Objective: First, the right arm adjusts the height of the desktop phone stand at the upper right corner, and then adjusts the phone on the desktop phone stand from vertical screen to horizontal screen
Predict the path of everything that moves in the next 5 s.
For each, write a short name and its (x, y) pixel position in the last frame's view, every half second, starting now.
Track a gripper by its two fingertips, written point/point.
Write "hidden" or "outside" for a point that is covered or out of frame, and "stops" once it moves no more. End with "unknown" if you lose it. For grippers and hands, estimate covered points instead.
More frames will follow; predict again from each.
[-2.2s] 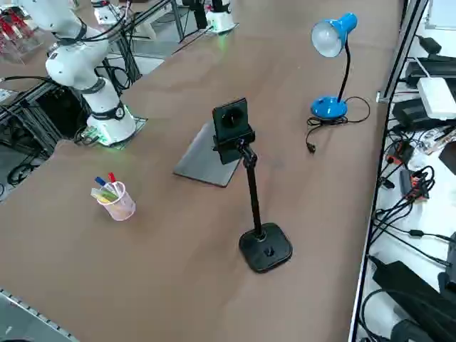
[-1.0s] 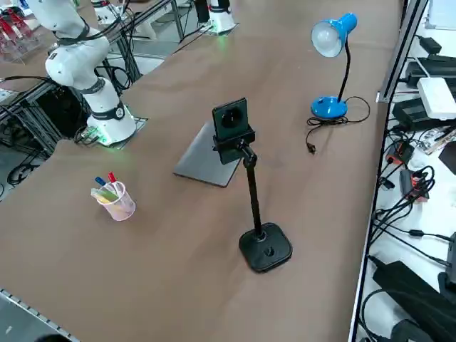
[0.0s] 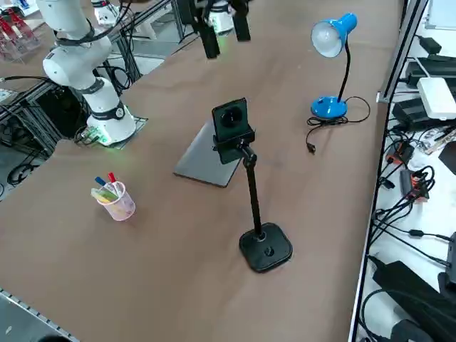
dark green smartphone: (232, 131) (232, 131) (232, 131) (232, 131) (232, 131) (232, 131) (232, 131) (232, 134) (234, 140) (235, 153) (237, 166)
black desktop phone stand: (256, 212) (256, 212) (256, 212) (256, 212) (256, 212) (256, 212) (256, 212) (256, 213) (256, 215) (257, 219) (258, 223)
gripper: (213, 57)/(245, 41) (230, 91)/(261, 70) (243, 108)/(272, 89) (246, 135)/(269, 120) (243, 158)/(265, 144) (245, 163)/(261, 153) (247, 163)/(258, 157) (247, 163)/(258, 157) (249, 172)/(259, 166) (251, 189)/(261, 183) (251, 199)/(261, 194)

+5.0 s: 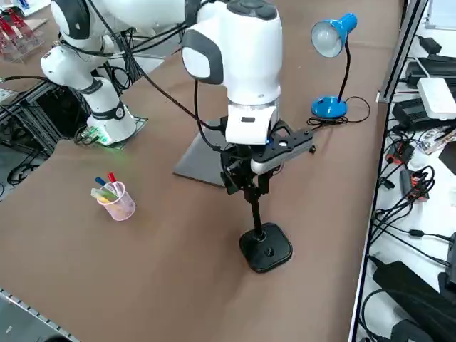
gripper: (251, 199)/(261, 194) (253, 204)/(263, 199) (250, 209)/(265, 201) (238, 210)/(267, 194) (244, 191)/(269, 171) (271, 161)/(283, 142) (283, 147)/(284, 130) (283, 161)/(276, 144) (282, 176)/(265, 162) (271, 191)/(251, 178) (259, 191)/(240, 178)

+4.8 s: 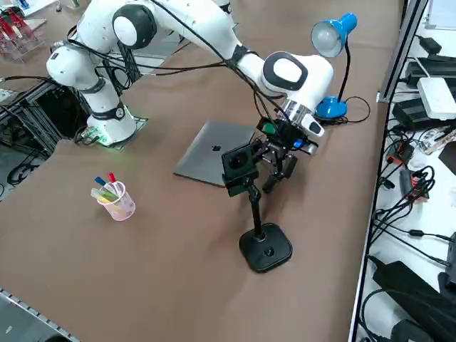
gripper: (266, 192)/(246, 179) (256, 191)/(237, 177) (254, 194)/(235, 182) (248, 194)/(235, 185) (246, 194)/(235, 187) (243, 195)/(235, 189) (243, 196)/(235, 190) (243, 196)/(235, 191) (241, 195)/(233, 190) (239, 194)/(235, 191) (246, 191)/(241, 188)

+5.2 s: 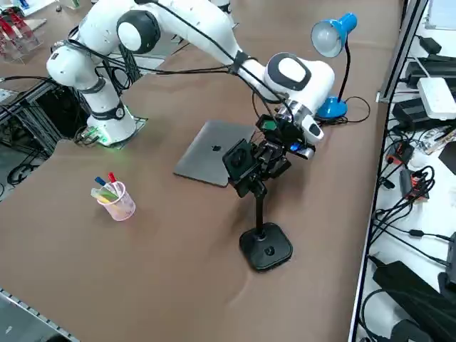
dark green smartphone: (244, 168) (242, 167) (240, 170) (239, 173) (239, 174) (240, 175) (241, 175) (241, 176) (240, 177) (238, 178) (236, 179)
gripper: (249, 189)/(244, 187) (252, 188)/(247, 185) (255, 185)/(250, 181) (256, 182)/(252, 179) (259, 179)/(255, 175) (260, 176)/(257, 172) (261, 173)/(258, 169) (261, 172)/(257, 168) (263, 164)/(259, 160) (263, 163)/(259, 159) (260, 162)/(258, 160)

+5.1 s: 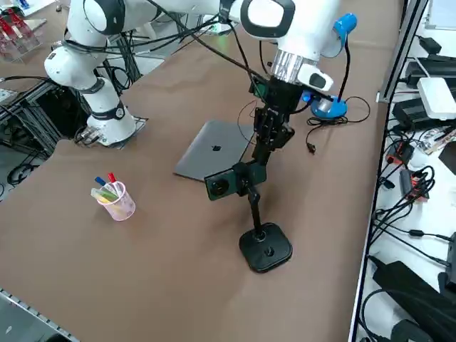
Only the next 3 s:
gripper: (259, 162)/(257, 160) (255, 155)/(253, 153) (254, 153)/(250, 148) (259, 129)/(252, 116) (248, 87)/(248, 70) (230, 63)/(238, 47) (217, 53)/(229, 35)

